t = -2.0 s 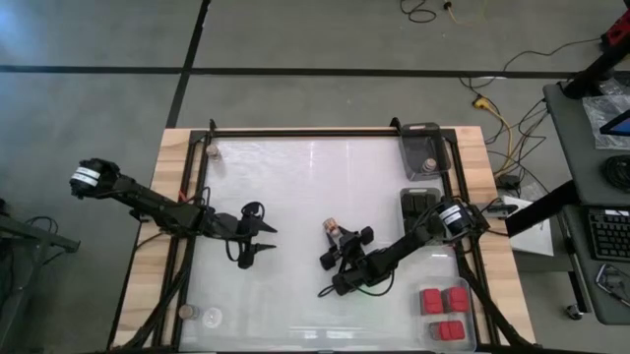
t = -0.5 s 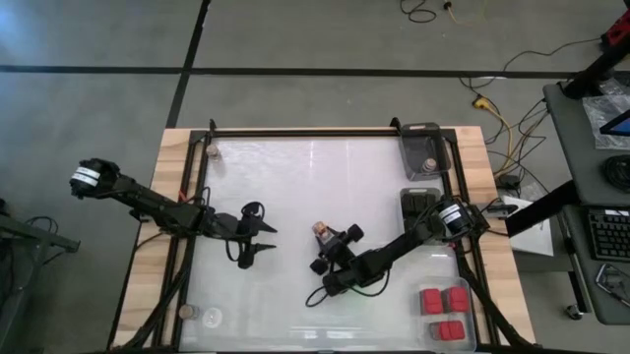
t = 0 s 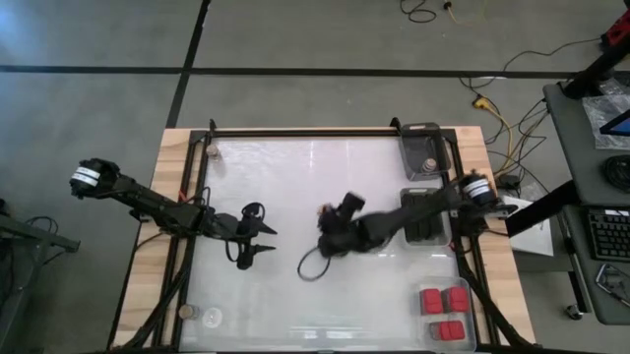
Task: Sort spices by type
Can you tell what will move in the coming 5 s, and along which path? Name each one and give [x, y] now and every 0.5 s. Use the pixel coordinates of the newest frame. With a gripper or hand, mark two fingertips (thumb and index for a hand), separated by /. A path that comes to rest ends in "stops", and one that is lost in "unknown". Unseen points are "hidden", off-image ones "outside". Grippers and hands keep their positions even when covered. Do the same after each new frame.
small glass spice jar with cork lid: [327, 213] hidden hidden hidden hidden hidden hidden [416, 166] stops
robot's left gripper: [277, 235]/[275, 248] [275, 235]/[274, 248] [275, 233]/[274, 247] [275, 224]/[276, 236] [274, 220]/[276, 232] [274, 219]/[276, 232] [273, 215]/[276, 227] [253, 204]/[258, 215] [239, 168]/[246, 177] [225, 151]/[227, 162] [205, 144]/[207, 156]
robot's right gripper: [324, 220]/[330, 211] [391, 168]/[395, 158] [417, 159]/[420, 149] [419, 167]/[421, 157] [419, 168]/[420, 159] [418, 170]/[419, 161] [418, 169]/[421, 156] [390, 156]/[395, 139] [363, 212]/[363, 191] [369, 235]/[370, 212] [373, 240]/[374, 218]

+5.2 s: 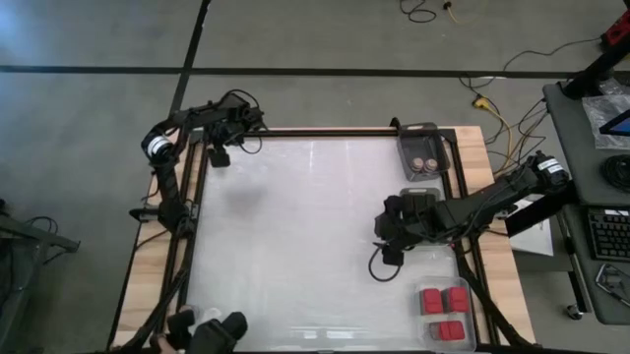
hand on the left: [181, 351]/[160, 337] [185, 338]/[164, 330] [184, 340]/[164, 334] [189, 342]/[171, 337] outside outside [204, 352]/[192, 347] outside outside outside outside
robot's left gripper: [203, 143]/[205, 154] [203, 142]/[204, 150] [203, 151]/[203, 152] [207, 152]/[207, 152] [220, 160]/[220, 160] [236, 168]/[236, 168] [233, 158]/[233, 158] [243, 170]/[243, 170] [281, 205]/[281, 205] [275, 226]/[275, 226] [290, 227]/[290, 227]

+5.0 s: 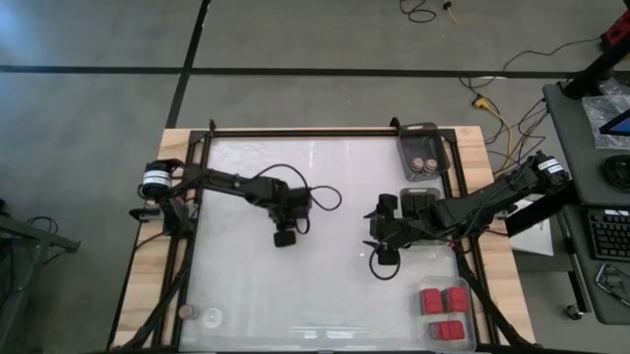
robot's left gripper: [290, 227]/[290, 227] [308, 203]/[308, 203] [292, 192]/[292, 192] [283, 194]/[283, 194] stops
robot's right gripper: [363, 240]/[364, 219] [355, 234]/[355, 211] [337, 221]/[329, 201] [325, 204]/[311, 194] [331, 203]/[317, 197] stops

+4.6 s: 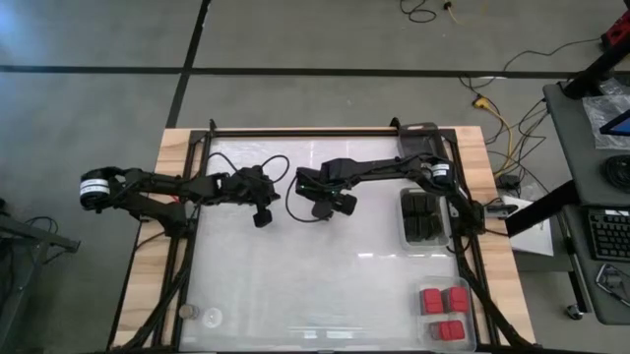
robot's right gripper: [326, 206]/[315, 201] [328, 206]/[316, 201] [328, 207]/[316, 202] [326, 207]/[317, 202] [332, 212]/[323, 208] [343, 214]/[334, 208] [354, 203]/[347, 197] stops

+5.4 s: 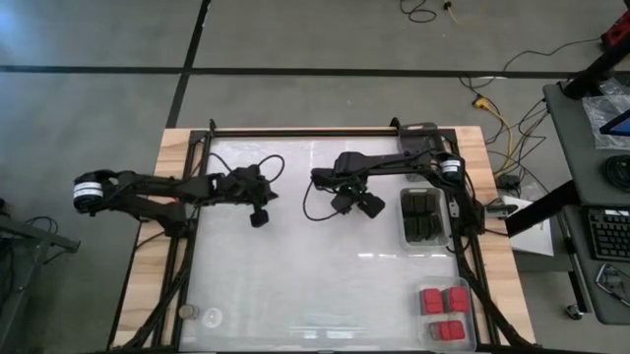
hand on the right: outside outside outside [450, 337]/[458, 321] [448, 337]/[456, 321] [450, 341]/[456, 325] [451, 342]/[458, 325] [453, 343]/[460, 326] [455, 344]/[462, 327] [457, 348]/[464, 333] [458, 349]/[464, 334]
robot's right gripper: [363, 204]/[356, 197] [379, 176]/[372, 169] [405, 150]/[400, 141] [417, 145]/[412, 137] [414, 154]/[410, 147] [415, 157]/[412, 149] [415, 158]/[411, 150] [415, 159]/[412, 150] [418, 158]/[416, 149] [405, 156]/[405, 149] [406, 155]/[406, 151]

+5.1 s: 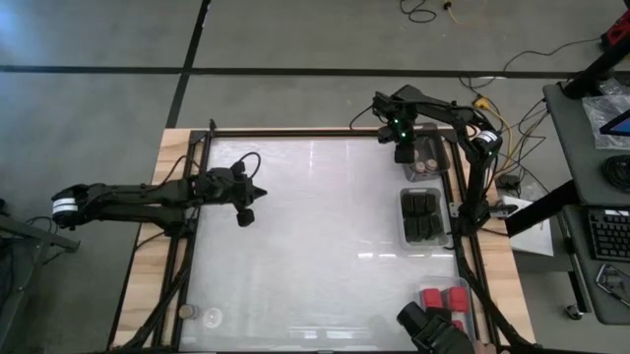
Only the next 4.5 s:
robot's left gripper: [267, 193]/[267, 193] [266, 193]/[266, 193] [267, 193]/[267, 193] [266, 193]/[266, 193] [266, 193]/[266, 193] [262, 238]/[262, 238] [228, 295]/[228, 295] [203, 313]/[204, 320] [191, 307]/[191, 325] [186, 299]/[183, 321]
robot's right gripper: [406, 154]/[406, 151] [407, 154]/[407, 152] [407, 153]/[407, 151] [410, 155]/[410, 153] [411, 150]/[411, 148] [379, 155]/[380, 149] [336, 218]/[334, 212] [334, 285]/[330, 274] [328, 315]/[324, 298] [327, 321]/[322, 302]

